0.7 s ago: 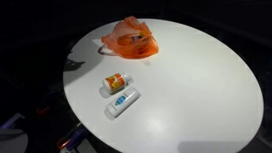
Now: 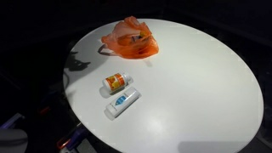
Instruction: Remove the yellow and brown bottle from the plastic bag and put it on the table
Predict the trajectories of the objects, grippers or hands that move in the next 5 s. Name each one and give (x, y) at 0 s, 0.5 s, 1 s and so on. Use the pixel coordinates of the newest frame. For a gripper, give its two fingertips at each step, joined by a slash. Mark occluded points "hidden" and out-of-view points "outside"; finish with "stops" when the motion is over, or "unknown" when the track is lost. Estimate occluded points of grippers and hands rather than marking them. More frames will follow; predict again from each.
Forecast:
yellow and brown bottle: (142, 43) (142, 43) (142, 43) (142, 43) (143, 43) (143, 43) (144, 43) (145, 43) (145, 43) (146, 40) (147, 36)
black robot gripper: outside outside (110, 26)/(124, 34) (116, 30)/(131, 38) (123, 32)/(137, 40) (128, 33)/(143, 40) (133, 34)/(148, 39) (137, 35)/(152, 38) (140, 35)/(151, 37) (141, 33)/(150, 34) (142, 27)/(151, 28)

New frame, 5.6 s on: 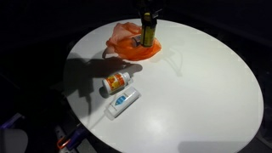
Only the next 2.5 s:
yellow and brown bottle: (148, 31) (147, 50) (142, 64) (139, 71) stops
black robot gripper: (143, 20)/(153, 22) (143, 37)/(152, 40) (138, 52)/(145, 56) (134, 56)/(142, 61) (128, 47)/(138, 54) (124, 40)/(136, 50)

